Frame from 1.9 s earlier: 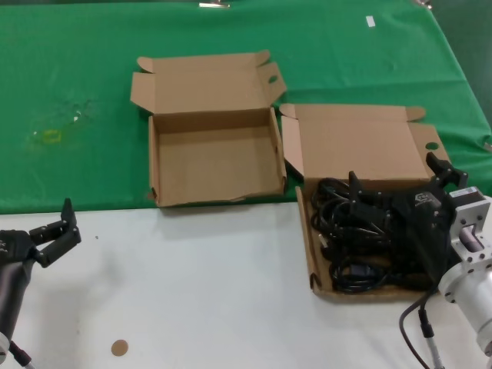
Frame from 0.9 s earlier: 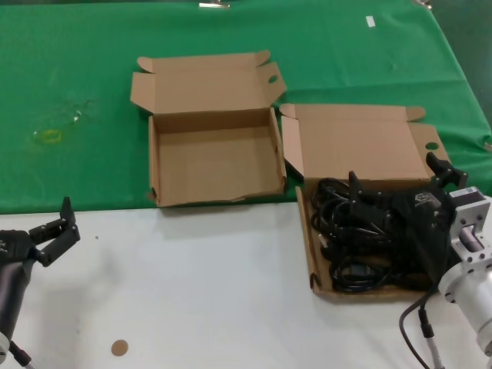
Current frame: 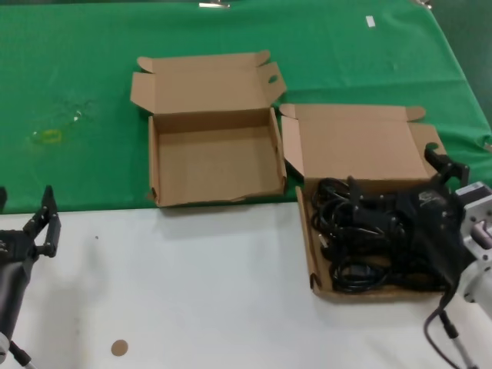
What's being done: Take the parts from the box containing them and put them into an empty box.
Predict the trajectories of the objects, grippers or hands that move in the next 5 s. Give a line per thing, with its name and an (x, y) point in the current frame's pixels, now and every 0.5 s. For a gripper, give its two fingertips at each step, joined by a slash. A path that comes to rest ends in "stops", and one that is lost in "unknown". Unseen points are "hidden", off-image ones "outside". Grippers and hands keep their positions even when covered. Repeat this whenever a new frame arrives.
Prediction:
bundled black power cord: (378, 227) (378, 227) (378, 227) (378, 227) (378, 227) (378, 227) (377, 221) (377, 191) (332, 155) (261, 138) (218, 133)
robot's left gripper: (5, 196)/(52, 193) (20, 192)/(39, 191) (27, 191)/(33, 191) stops
robot's right gripper: (355, 182)/(428, 154) (366, 208)/(428, 159) (390, 252)/(430, 186) (394, 272)/(421, 203) (393, 263)/(414, 204) (390, 248)/(402, 214) (388, 236)/(394, 219) (391, 204)/(395, 191) (342, 168)/(346, 154) (266, 142)/(269, 129) (225, 142)/(228, 129)

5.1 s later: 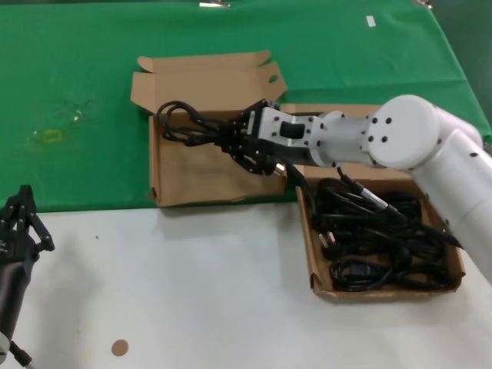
bundled black power cord: (214, 134) (213, 135) (214, 149) stops
robot's left gripper: (27, 191)/(32, 191) (27, 191)/(32, 191) (27, 191)/(32, 191) (26, 191)/(33, 191) (21, 192)/(38, 191) (4, 196)/(52, 193) outside/(64, 197) outside/(69, 200) stops
robot's right gripper: (222, 142)/(224, 129) (221, 142)/(224, 129) (224, 144)/(229, 117) (221, 148)/(235, 102) (223, 159)/(253, 105) (240, 165)/(287, 113) (271, 167)/(329, 127) (313, 171)/(380, 144) (346, 175)/(419, 157) stops

